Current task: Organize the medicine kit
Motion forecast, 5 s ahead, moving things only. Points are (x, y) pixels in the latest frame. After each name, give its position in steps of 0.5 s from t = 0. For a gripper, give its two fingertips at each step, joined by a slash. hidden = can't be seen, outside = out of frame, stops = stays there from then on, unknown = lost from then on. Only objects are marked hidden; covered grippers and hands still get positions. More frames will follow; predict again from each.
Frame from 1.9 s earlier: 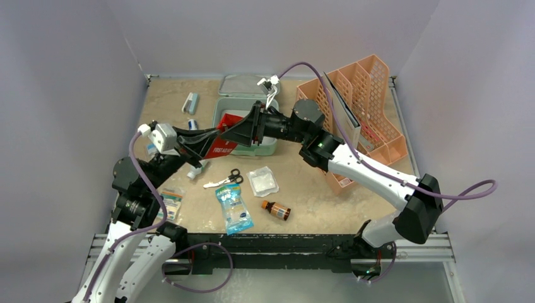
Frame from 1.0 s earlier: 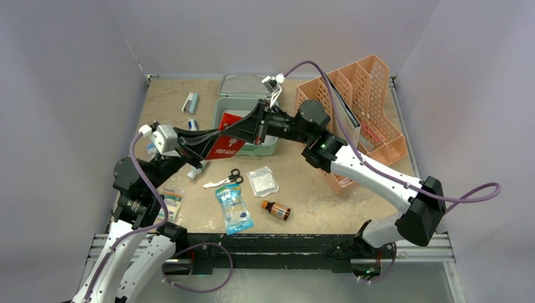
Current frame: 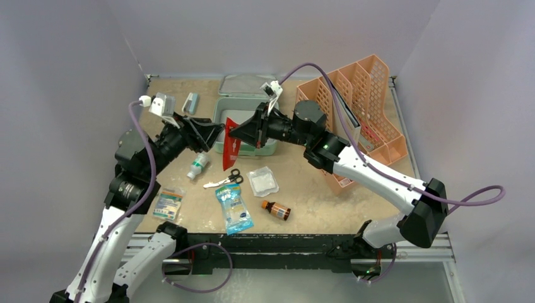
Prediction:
red first aid pouch: (231, 144) (221, 140) (232, 151) (230, 151) (226, 152) (223, 149) (219, 146) (225, 146) (228, 147) (233, 134) (239, 126)
robot's left gripper: (212, 119)/(224, 123) (222, 119)/(234, 120) (221, 123)/(233, 126) (230, 123)/(235, 124) (233, 126)/(234, 127) (232, 126)/(234, 126) (227, 120)/(228, 120) (222, 115)/(224, 115) (228, 120)/(229, 120) (232, 107)/(234, 107) (246, 95)/(247, 95)
robot's right gripper: (230, 132)/(230, 132) (227, 135)/(227, 135) (227, 135)/(227, 135) (225, 137)/(225, 137) (224, 140)/(224, 140) (225, 140)/(225, 140) (232, 140)/(232, 140) (248, 139)/(248, 139) (254, 141)/(258, 137) (257, 145)/(272, 131) (266, 142)/(282, 126)

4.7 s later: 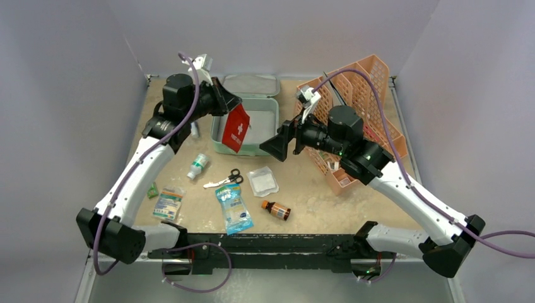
red first aid pouch: (236, 128) (242, 124) (249, 120) (256, 116) (248, 118) (246, 118) (246, 119) (250, 119) stops
robot's left gripper: (240, 99)/(241, 99) (250, 90)/(251, 90) (256, 87)/(257, 87) (256, 92)/(257, 92) (241, 99)/(246, 98) (235, 105)/(241, 104) (238, 108)/(239, 108) (240, 112)/(241, 112) (242, 114)/(243, 114) (238, 113)/(247, 111) (232, 102)/(247, 101)
robot's right gripper: (261, 144)/(277, 129) (267, 140)/(283, 124) (268, 135)/(285, 121) (267, 132)/(285, 119) (271, 132)/(290, 117) (272, 133)/(291, 119) (275, 135)/(294, 120) (277, 137)/(296, 121) (278, 137)/(297, 121) (279, 139)/(299, 124) (280, 136)/(301, 122)

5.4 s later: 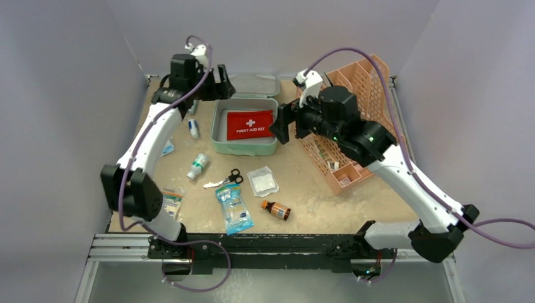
robot's left gripper: (214, 92)/(234, 90) (197, 135)/(217, 132) (197, 138)/(213, 131) (202, 134)/(213, 127) (205, 136)/(212, 132) stops
robot's right gripper: (270, 126)/(292, 114) (255, 121)/(265, 114) (241, 117)/(253, 105) (243, 128)/(249, 122) (248, 128)/(252, 124) (255, 123)/(260, 120) (257, 121)/(264, 116) (233, 132)/(244, 116) (228, 140)/(235, 123) (233, 133)/(237, 122) (240, 127)/(245, 119)

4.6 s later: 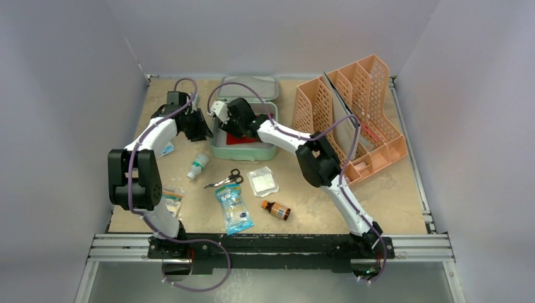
robot's right gripper: (235, 131)/(239, 121) (239, 127)/(246, 120) (233, 130)/(245, 124) (230, 131)/(238, 126) (237, 126)/(241, 124) (232, 127)/(241, 120) (231, 140)/(237, 121) (238, 143)/(242, 123) (238, 139)/(242, 120) (240, 139)/(244, 121) (243, 138)/(247, 121)

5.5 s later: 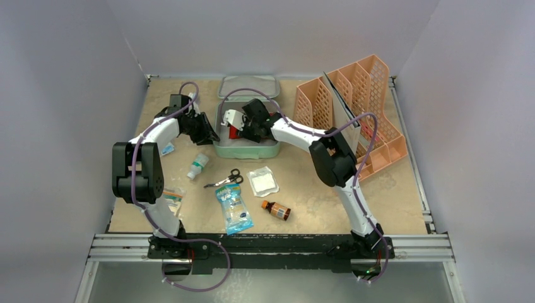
white bottle with green label: (198, 166) (198, 166) (198, 166) (198, 166) (198, 166) (199, 169) (199, 171) (205, 167) (212, 162) (214, 160) (216, 159)
robot's left gripper: (214, 142)/(219, 139) (214, 141)/(219, 138) (209, 133)/(218, 127) (198, 130)/(210, 123) (193, 155)/(205, 149) (193, 162)/(204, 158) (196, 166)/(203, 164) (196, 159)/(201, 157) (194, 152)/(202, 149) (197, 155)/(206, 147) (203, 164)/(209, 153)
robot's right gripper: (253, 136)/(255, 127) (254, 135)/(256, 127) (257, 137)/(262, 120) (242, 126)/(255, 106) (219, 165)/(231, 144) (225, 158)/(242, 139) (226, 156)/(244, 138) (228, 149)/(248, 131) (233, 149)/(253, 131) (232, 152)/(251, 135) (235, 154)/(253, 136)

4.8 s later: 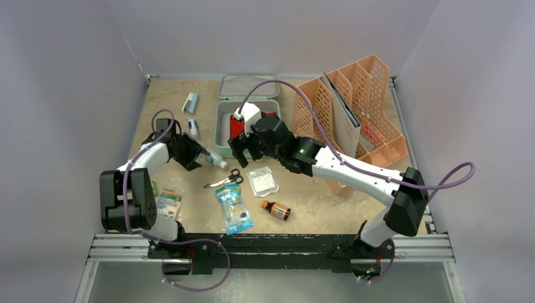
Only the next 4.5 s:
white bottle with green label: (216, 159) (215, 158) (213, 157) (211, 162) (206, 160) (202, 154) (218, 144) (221, 138) hidden hidden
robot's left gripper: (202, 163)/(209, 153) (204, 161)/(210, 149) (206, 159)/(213, 147) (207, 162)/(215, 152) (204, 165)/(211, 157) (195, 151)/(203, 143) (213, 137)/(219, 130) (225, 134)/(230, 129) (228, 136)/(233, 130) (223, 133)/(231, 125)
robot's right gripper: (233, 153)/(252, 136) (235, 153)/(254, 135) (235, 153)/(254, 135) (235, 153)/(253, 135) (234, 154)/(253, 136) (231, 158)/(249, 140) (227, 156)/(242, 141) (219, 153)/(234, 141) (217, 144)/(232, 135) (223, 139)/(233, 132)

